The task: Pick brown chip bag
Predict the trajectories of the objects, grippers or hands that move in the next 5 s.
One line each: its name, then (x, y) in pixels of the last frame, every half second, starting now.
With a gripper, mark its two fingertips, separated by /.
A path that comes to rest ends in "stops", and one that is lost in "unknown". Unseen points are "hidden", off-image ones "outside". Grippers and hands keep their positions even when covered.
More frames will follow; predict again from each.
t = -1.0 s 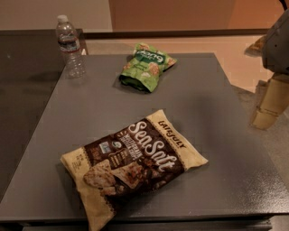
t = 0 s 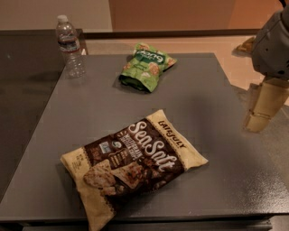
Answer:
brown chip bag: (131, 164) (131, 164) (131, 164) (131, 164) (131, 164) (131, 165) (130, 165) (129, 161) (130, 150) (137, 126) (144, 102)
robot gripper: (249, 131)/(234, 53) (221, 144)/(198, 63) (202, 156)/(173, 79) (188, 166)/(152, 97) (175, 176)/(132, 115) (174, 180)/(136, 129) (169, 178)/(141, 138) (164, 169)/(147, 141) (163, 154)/(151, 132) (172, 133)/(160, 108) (180, 111)/(168, 86)

